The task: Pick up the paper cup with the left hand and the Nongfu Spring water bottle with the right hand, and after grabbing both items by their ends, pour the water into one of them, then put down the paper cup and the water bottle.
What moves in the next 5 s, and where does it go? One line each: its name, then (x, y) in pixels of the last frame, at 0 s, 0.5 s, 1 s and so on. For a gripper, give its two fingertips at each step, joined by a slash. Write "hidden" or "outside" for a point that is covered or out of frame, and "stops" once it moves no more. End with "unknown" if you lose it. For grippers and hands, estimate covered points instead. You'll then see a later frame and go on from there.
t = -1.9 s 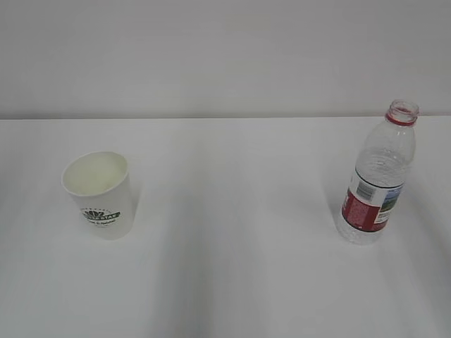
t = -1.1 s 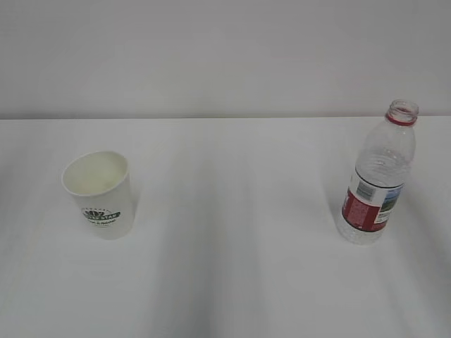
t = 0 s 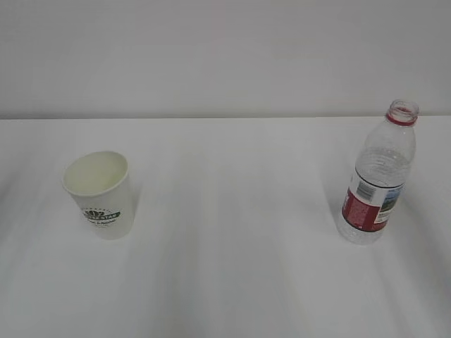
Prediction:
robot's left gripper: outside outside/(25, 104) (3, 136)/(32, 142) (7, 159)/(35, 164) (21, 195)/(47, 201) (41, 249)/(64, 256) (48, 252)/(70, 261) (51, 254)/(73, 263) stops
robot's right gripper: outside (448, 79)/outside (421, 133)/outside (415, 185)/outside (407, 206)/(445, 201) (381, 230)/(415, 227) (388, 262)/(422, 259) (387, 267)/(422, 264) (373, 228)/(415, 225) (366, 217)/(408, 213) (359, 203)/(401, 200)

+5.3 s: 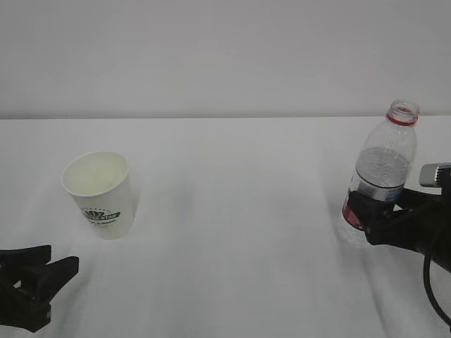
clear water bottle with red label: (376, 176) (377, 175) (378, 175) (378, 174) (378, 174) (378, 173) (384, 170) (400, 162) (399, 161) (393, 162) (393, 159)
robot's left gripper: (51, 254)/(73, 263) (51, 254)/(73, 263) (51, 254)/(73, 263) (51, 254)/(73, 263) (51, 254)/(73, 263) (51, 254)/(73, 263) (51, 253)/(73, 263) (52, 252)/(74, 261) (54, 246)/(76, 255) (53, 232)/(90, 247) (71, 227)/(108, 242)
robot's right gripper: (355, 202)/(396, 199) (349, 191)/(389, 187) (346, 191)/(384, 186) (349, 190)/(379, 186) (349, 190)/(378, 186) (349, 190)/(378, 186) (355, 185)/(385, 181) (368, 180)/(400, 174) (365, 183)/(397, 174) (359, 185)/(390, 174) (359, 182)/(389, 172)

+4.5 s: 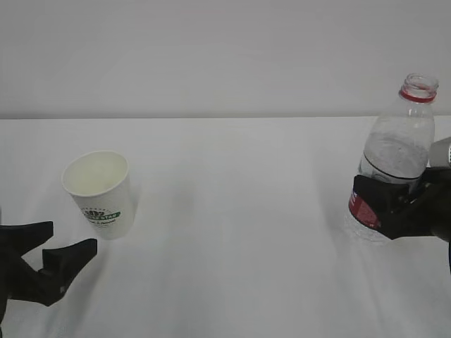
white paper cup: (100, 194) (100, 194) (100, 194) (100, 192) (99, 190) (102, 187) (104, 185) (105, 186) (115, 191) (138, 205) (175, 215)
robot's left gripper: (54, 231)/(91, 246) (71, 226)/(108, 241) (80, 223)/(116, 236) (85, 204)/(121, 215) (93, 206)/(128, 216) (98, 193)/(133, 203) (100, 191)/(133, 200) (102, 191)/(132, 200) (114, 195)/(141, 206) (137, 207)/(158, 224) (181, 216)/(199, 241)

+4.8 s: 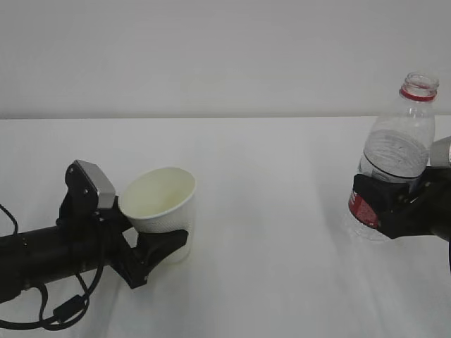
white paper cup: (160, 213) (208, 218) (237, 227) (257, 239) (281, 249) (285, 259) (291, 259) (302, 267) (323, 283) (338, 257) (341, 252)
clear water bottle with red label: (392, 161) (396, 161) (412, 156) (434, 154) (448, 159) (450, 158) (449, 156) (448, 156) (447, 155) (446, 156) (445, 160)
robot's left gripper: (161, 213)/(180, 235) (218, 217)/(237, 245) (237, 228)/(256, 257) (264, 239)/(284, 273) (282, 251)/(300, 289) (283, 258)/(300, 297) (288, 257)/(304, 297) (289, 257)/(305, 296) (315, 285)/(331, 331) (336, 249)/(355, 293) (334, 250)/(352, 292)
robot's right gripper: (359, 183)/(390, 173) (360, 188)/(390, 178) (378, 181)/(411, 170) (405, 173)/(441, 163) (421, 171)/outside (423, 172)/outside (423, 174)/outside (424, 179)/outside (426, 186)/outside (427, 188)/outside (430, 190)/outside

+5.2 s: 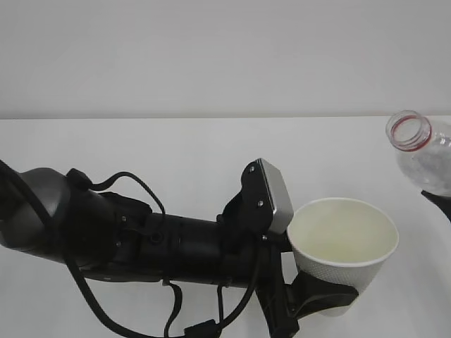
clear water bottle with red label: (444, 162) (444, 156) (446, 154) (448, 151) (448, 152) (447, 153) (446, 156) (446, 157) stops
robot's right gripper: (431, 191)/outside (431, 173)/outside (437, 170)/outside (438, 169)/outside (438, 169)/outside (440, 169)/outside (441, 170)/outside stops

